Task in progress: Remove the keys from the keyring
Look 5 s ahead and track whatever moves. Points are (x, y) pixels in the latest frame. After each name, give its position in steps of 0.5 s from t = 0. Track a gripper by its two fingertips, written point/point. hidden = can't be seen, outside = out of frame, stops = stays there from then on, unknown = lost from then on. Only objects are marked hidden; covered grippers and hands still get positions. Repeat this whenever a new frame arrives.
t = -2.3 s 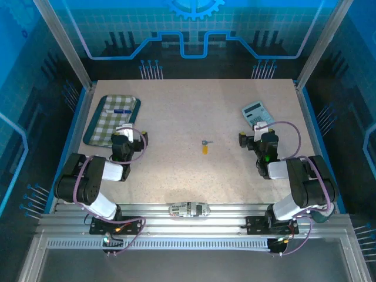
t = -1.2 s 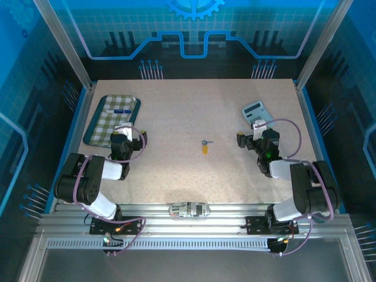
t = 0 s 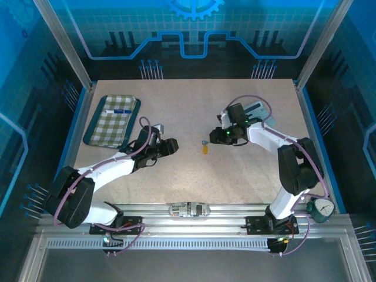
keys on keyring with yellow tag: (206, 146) (206, 146) (205, 146) (203, 146) (202, 146) (202, 146) (202, 147) (202, 147) (200, 137) (200, 130) (200, 129)
robot's left gripper: (166, 147)/(176, 144) (166, 148)/(176, 146) (165, 147)/(174, 145) (171, 146)/(180, 145) (185, 143)/(192, 143) (200, 143)/(207, 145) (200, 143)/(206, 145) (202, 144)/(203, 144) (199, 129)/(199, 129) (199, 128)/(199, 128) (198, 126)/(198, 126)
robot's right gripper: (211, 140)/(216, 141) (203, 150)/(211, 151) (190, 152)/(197, 152) (207, 141)/(213, 141) (212, 137)/(218, 138) (224, 140)/(229, 141) (225, 139)/(230, 140) (225, 138)/(230, 140) (221, 132)/(225, 133) (215, 122)/(217, 122) (204, 127)/(204, 127)

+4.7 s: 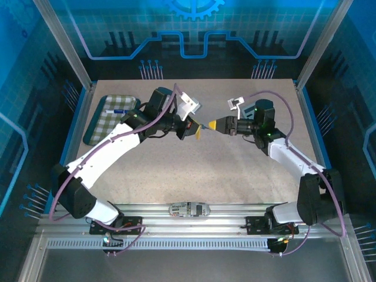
keys on keyring with yellow tag: (201, 130) (199, 129) (197, 128) stops
robot's left gripper: (199, 127)/(199, 127) (197, 127)/(198, 127) (196, 126)/(196, 126) (194, 124)/(194, 125) (194, 126)/(194, 126) (193, 125)/(193, 125) (193, 125)/(193, 125) (195, 127)/(196, 127) (194, 123)/(194, 123) stops
robot's right gripper: (210, 124)/(211, 125) (203, 126)/(202, 127) (200, 128)/(199, 128) (201, 126)/(200, 126) (200, 126)/(199, 127) (198, 127)/(197, 128) (197, 132)/(197, 132) (196, 131)/(196, 128) stops

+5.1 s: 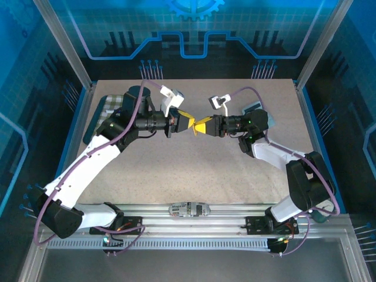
robot's left gripper: (193, 120)/(194, 120) (192, 119)/(192, 119) (191, 121)/(191, 121) (190, 121)/(190, 122) (190, 122)/(190, 122) (190, 123)/(190, 123) (190, 123)/(190, 123) (191, 124)/(191, 124) stops

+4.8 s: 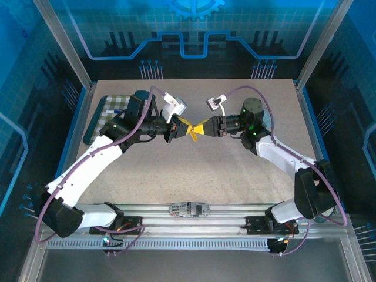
keys on keyring with yellow tag: (193, 133) (195, 128) (200, 121) (201, 120) (196, 119) (199, 120) (199, 120) (199, 120) (198, 118) stops
robot's left gripper: (191, 127)/(191, 127) (187, 123)/(190, 127) (173, 118)/(182, 126) (179, 114)/(187, 127) (196, 114)/(200, 127) (203, 117)/(204, 121) (202, 119)/(203, 119) (201, 119)/(201, 120) (197, 113)/(202, 124) (197, 107)/(203, 122) (201, 106)/(206, 120)
robot's right gripper: (195, 130)/(194, 130) (194, 127)/(194, 127) (201, 117)/(201, 116) (201, 116)/(201, 116) (199, 118)/(199, 117) (198, 119)/(198, 119) (199, 117)/(199, 117) stops

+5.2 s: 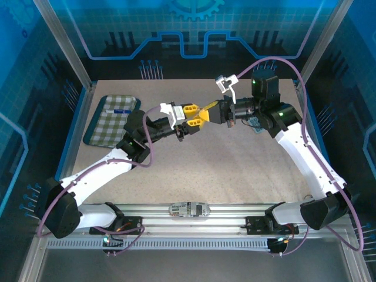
keys on keyring with yellow tag: (201, 118) (201, 117) (201, 116) (201, 116) (202, 112) (202, 108) (203, 112) stops
robot's right gripper: (200, 115)/(200, 114) (202, 112)/(202, 112) (203, 112)/(203, 112) (203, 110)/(203, 110) (203, 108)/(203, 108) (204, 106)/(204, 106) (203, 112)/(203, 112) (203, 113)/(203, 113) (202, 112)/(202, 111) stops

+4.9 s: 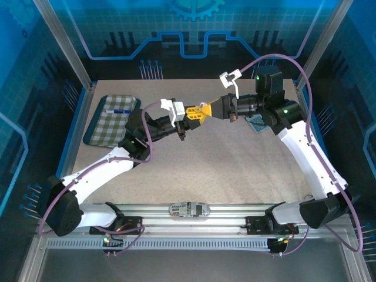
keys on keyring with yellow tag: (203, 113) (203, 113) (204, 115) (207, 121) (209, 125) (209, 126) (210, 129) (209, 130) (208, 130) stops
robot's left gripper: (206, 111)/(206, 112) (204, 109)/(206, 114) (205, 111)/(205, 112) (210, 117)/(210, 118) (210, 119)/(211, 120) (210, 123)/(211, 123) (211, 125)/(211, 126) (211, 127)/(211, 127) (210, 126)/(210, 127) stops
robot's right gripper: (203, 110)/(203, 110) (204, 111)/(204, 111) (204, 110)/(204, 110) (211, 118)/(211, 117) (213, 121)/(213, 120) (212, 125)/(213, 125) (213, 129)/(213, 128) (213, 130)/(213, 129) (211, 129)/(211, 128) (208, 129)/(208, 128) (207, 130)/(207, 129)

